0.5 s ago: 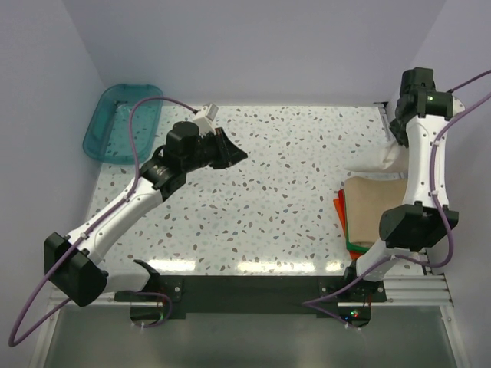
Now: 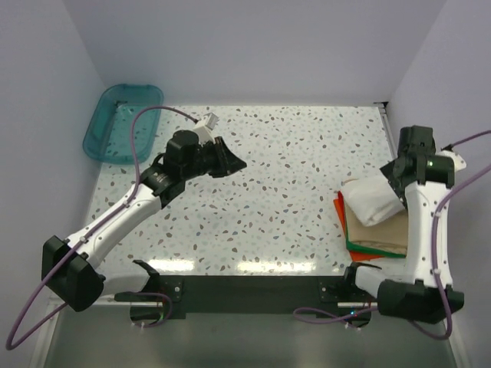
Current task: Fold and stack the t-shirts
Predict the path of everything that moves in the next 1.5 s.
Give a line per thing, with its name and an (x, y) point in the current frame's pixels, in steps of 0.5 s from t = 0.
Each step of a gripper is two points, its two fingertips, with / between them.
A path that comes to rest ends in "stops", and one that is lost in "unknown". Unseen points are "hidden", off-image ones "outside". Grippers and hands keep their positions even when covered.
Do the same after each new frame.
white t-shirt: (374, 199) (378, 215) (388, 213) (390, 212)
robot's left gripper: (244, 164)/(246, 164) (237, 165)/(240, 165) (210, 174)/(216, 175) (194, 188)/(200, 189)
robot's right gripper: (393, 180)/(410, 205) (363, 173)/(385, 195) (289, 184)/(317, 189) (283, 184)/(310, 185)

